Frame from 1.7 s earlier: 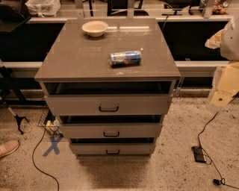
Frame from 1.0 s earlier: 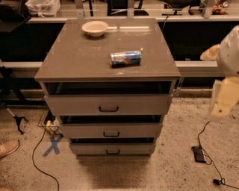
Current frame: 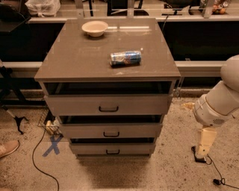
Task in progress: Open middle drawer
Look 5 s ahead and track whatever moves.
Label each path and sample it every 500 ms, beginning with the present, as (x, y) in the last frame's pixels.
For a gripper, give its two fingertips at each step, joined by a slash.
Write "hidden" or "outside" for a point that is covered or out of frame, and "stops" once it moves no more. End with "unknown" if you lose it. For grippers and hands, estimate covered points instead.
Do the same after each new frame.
robot gripper: (181, 106)/(200, 157) (169, 117)/(183, 163) (156, 127)/(167, 168) (151, 127)/(160, 166) (147, 126)/(154, 165) (144, 125)/(149, 162) (144, 121)/(147, 158) (144, 118)/(145, 154) (142, 119)/(144, 154) (141, 119)/(142, 154) (140, 119)/(140, 150)

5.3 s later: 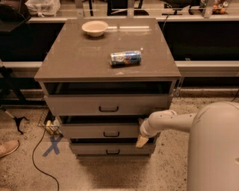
grey drawer with black handle: (111, 129) (111, 130) (111, 134) stops
robot gripper: (139, 120)/(139, 147) (139, 123)/(139, 140) (140, 131)/(140, 140) (141, 133)/(139, 142) (141, 132)/(139, 142) (141, 129)/(139, 145) (142, 122)/(140, 154) (141, 122)/(141, 157) (140, 123)/(141, 159) (140, 126)/(140, 154) (140, 133)/(140, 149)

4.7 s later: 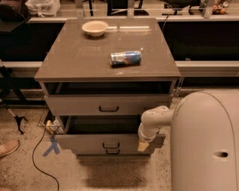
grey drawer with black handle: (110, 135) (110, 137) (110, 139) (110, 140) (110, 140) (110, 141) (110, 141) (110, 142) stops
robot gripper: (140, 128)/(140, 151) (141, 136)/(141, 148) (141, 140)/(141, 151) (141, 142)/(142, 154) (142, 143)/(142, 155) (142, 143)/(143, 156) (142, 144)/(143, 156) (143, 144)/(145, 161) (144, 142)/(146, 168) (144, 139)/(147, 173) (144, 143)/(147, 173)

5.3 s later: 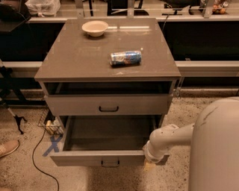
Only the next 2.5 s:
grey drawer with black handle: (110, 143) (110, 147) stops
robot gripper: (144, 148)/(146, 170) (145, 157)/(146, 172) (145, 161)/(146, 173) (145, 161)/(146, 173) (144, 158)/(146, 177) (144, 155)/(147, 181)

